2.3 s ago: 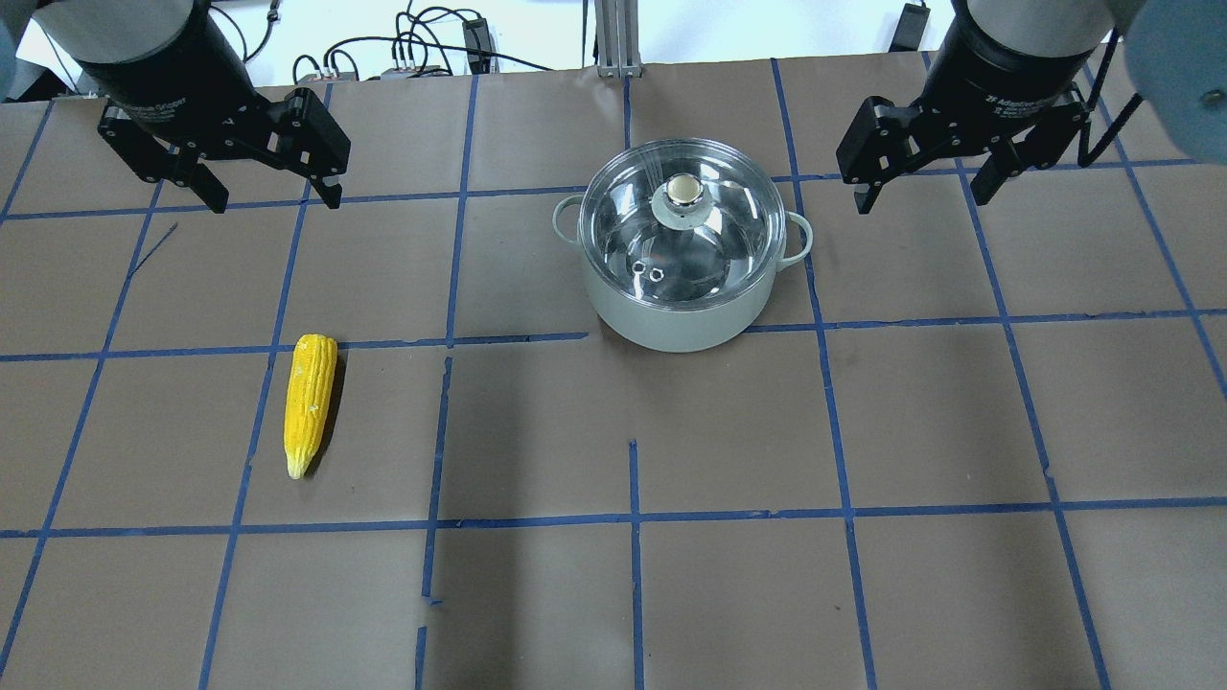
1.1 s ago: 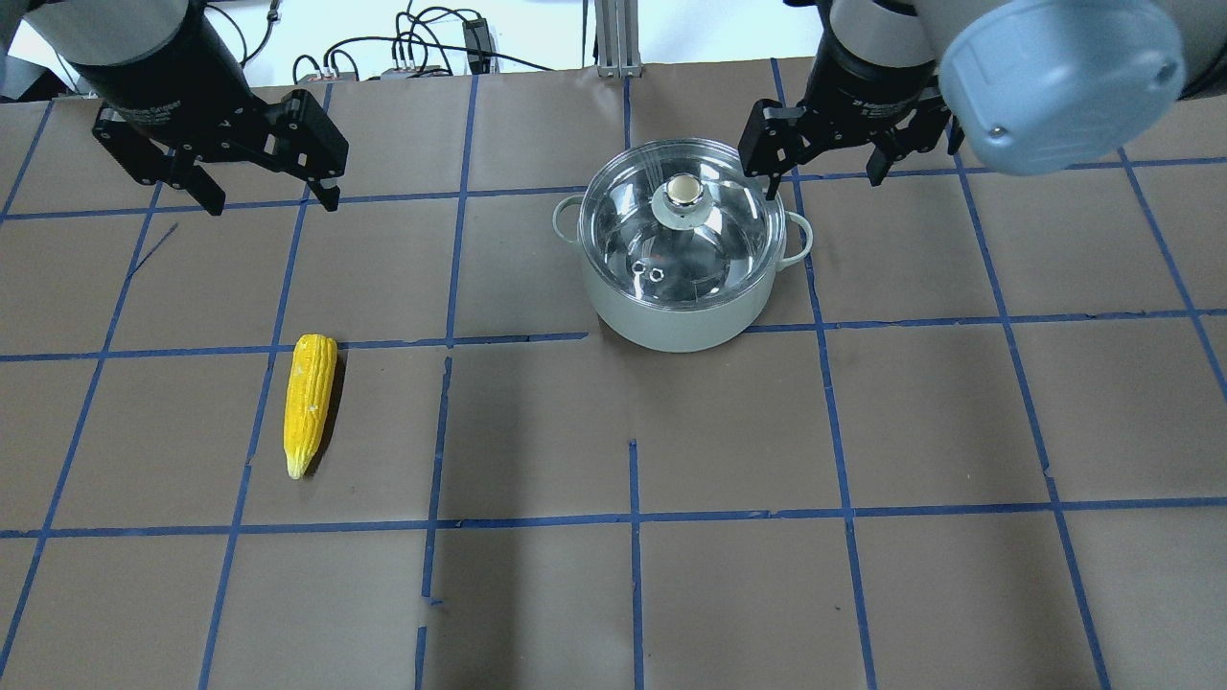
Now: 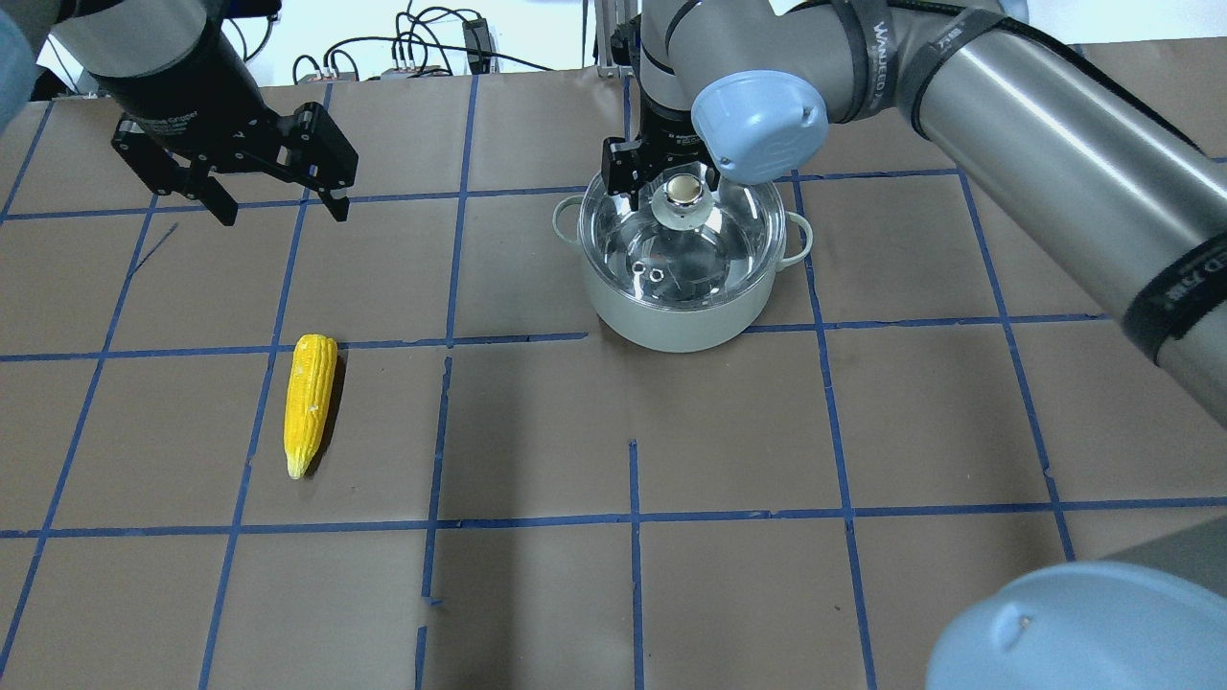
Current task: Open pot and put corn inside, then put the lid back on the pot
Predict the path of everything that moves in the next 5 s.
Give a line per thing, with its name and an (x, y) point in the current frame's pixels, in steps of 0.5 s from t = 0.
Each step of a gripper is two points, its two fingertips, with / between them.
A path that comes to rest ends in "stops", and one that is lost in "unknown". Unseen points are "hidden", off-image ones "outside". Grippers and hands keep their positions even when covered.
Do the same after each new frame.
glass pot lid: (681, 222) (681, 222) (681, 222) (681, 222) (681, 222) (681, 222) (679, 225) (681, 224) (690, 211) (776, 134) (858, 98)
robot's left gripper: (237, 216)/(339, 212) (253, 224)/(350, 219) (227, 230)/(318, 224) (214, 272)/(297, 267) (248, 328)/(324, 324) (262, 359)/(336, 354) (274, 379)/(346, 374) (276, 387)/(347, 382) (252, 384)/(321, 382) (267, 380)/(330, 380) (288, 375)/(326, 376)
robot's right gripper: (635, 204)/(706, 188) (637, 221)/(705, 203) (639, 225)/(706, 207) (643, 214)/(707, 197) (640, 199)/(705, 181) (640, 204)/(700, 188) (649, 208)/(695, 196) (657, 208)/(696, 197) (670, 191)/(709, 181) (746, 110)/(791, 101) (833, 62)/(882, 55)

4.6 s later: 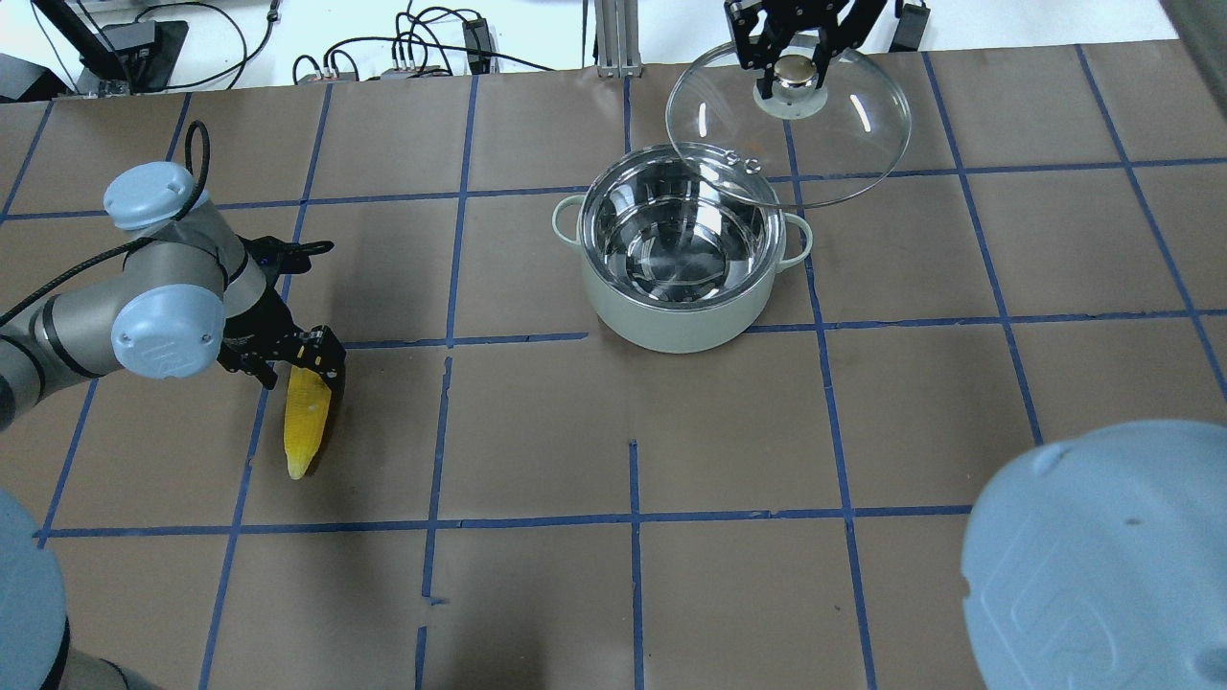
glass pot lid: (788, 123) (870, 94) (959, 88) (1009, 95) (1018, 86) (1013, 71) (1001, 57) (981, 54) (898, 90) (805, 133) (738, 172)
yellow corn cob: (309, 402) (302, 397) (324, 366) (430, 282) (579, 220) (643, 225) (663, 238) (690, 241) stops
robot's left gripper: (271, 380)/(332, 380) (292, 373)/(323, 374) (319, 329)/(339, 330) (409, 250)/(432, 247) (558, 185)/(579, 182) (635, 185)/(654, 184) (612, 184)/(670, 185) (518, 152)/(593, 158) (343, 180)/(427, 189) (246, 236)/(349, 243) (241, 231)/(347, 234)
robot's right gripper: (761, 98)/(806, 89) (845, 59)/(894, 53) (934, 55)/(985, 52) (990, 61)/(1042, 57) (993, 53)/(1045, 49) (991, 34)/(1042, 30) (981, 18)/(1032, 14) (966, 12)/(1015, 9) (877, 38)/(925, 35) (781, 100)/(826, 98) (707, 153)/(750, 151)

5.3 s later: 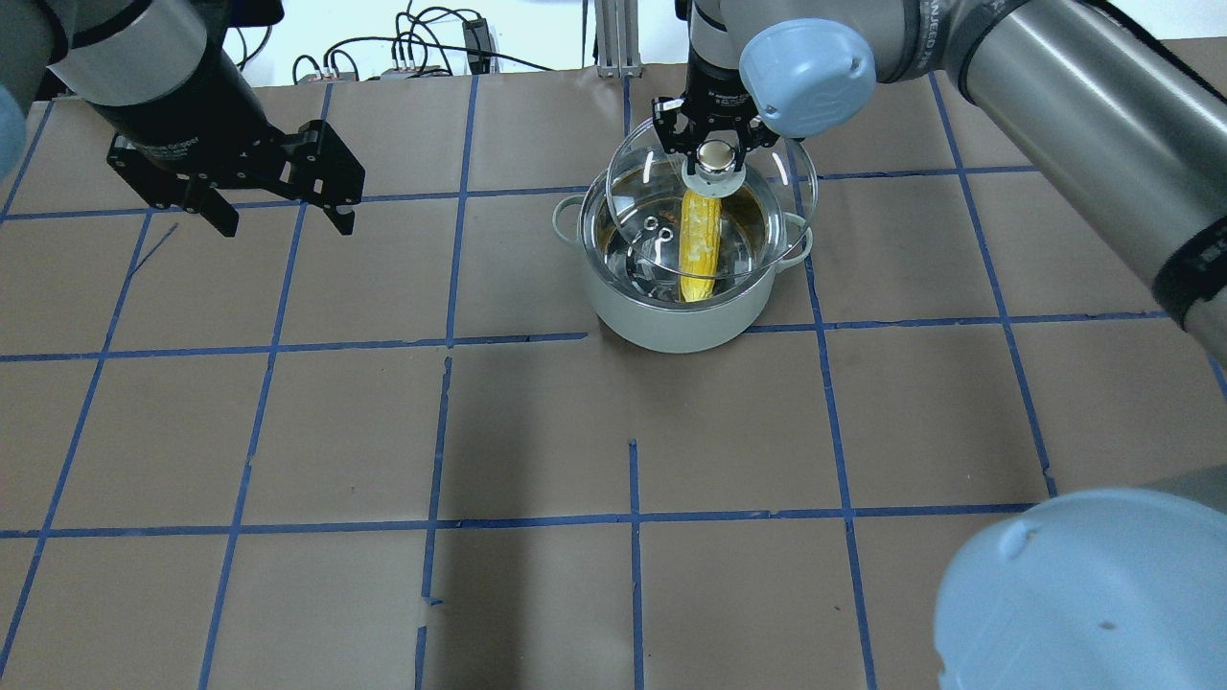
glass pot lid: (711, 194) (689, 205) (684, 212) stops
robot's right gripper: (691, 169)/(732, 167) (667, 181)/(708, 179) (662, 187)/(702, 185) (659, 194)/(700, 192) (657, 199)/(697, 196) (658, 201)/(697, 198) (657, 201)/(697, 198) (657, 202)/(697, 199) (641, 196)/(716, 191) (648, 182)/(724, 177) (695, 136)/(778, 132)

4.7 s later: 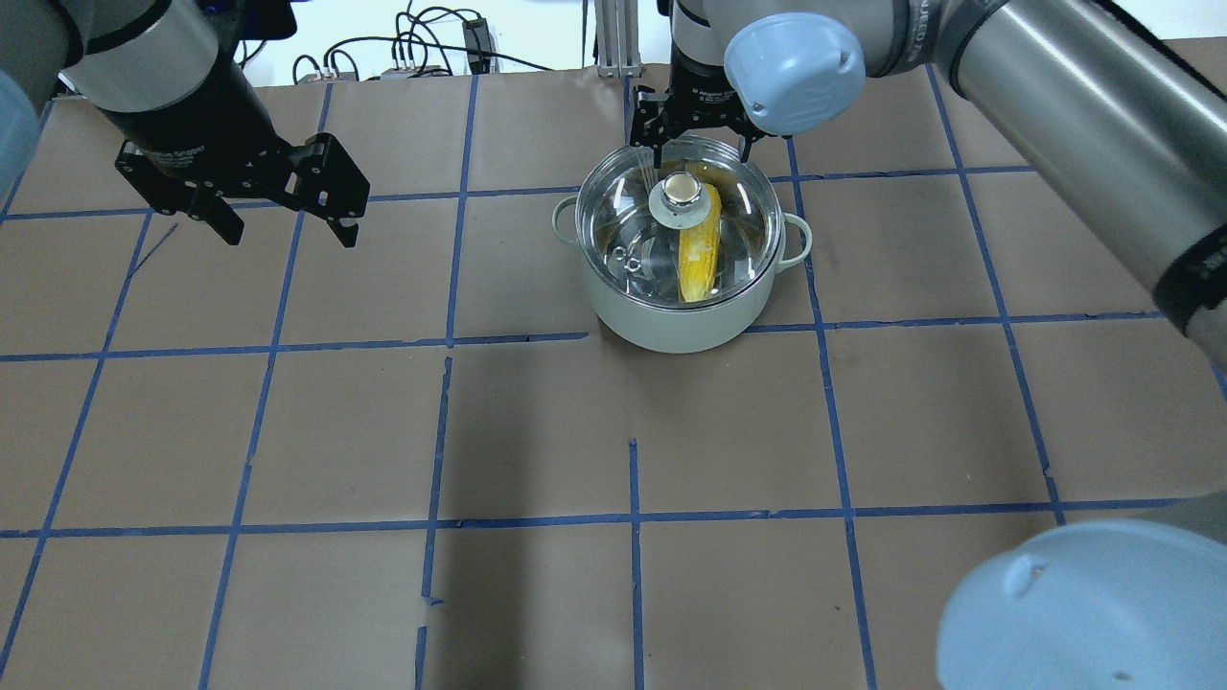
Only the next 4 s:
robot's right gripper: (660, 163)/(738, 159) (730, 124)/(817, 120) (793, 154)/(899, 150) (856, 224)/(973, 222) (843, 178)/(955, 172) (819, 106)/(926, 100) (810, 130)/(911, 123) (812, 157)/(912, 150) (813, 157)/(913, 150)

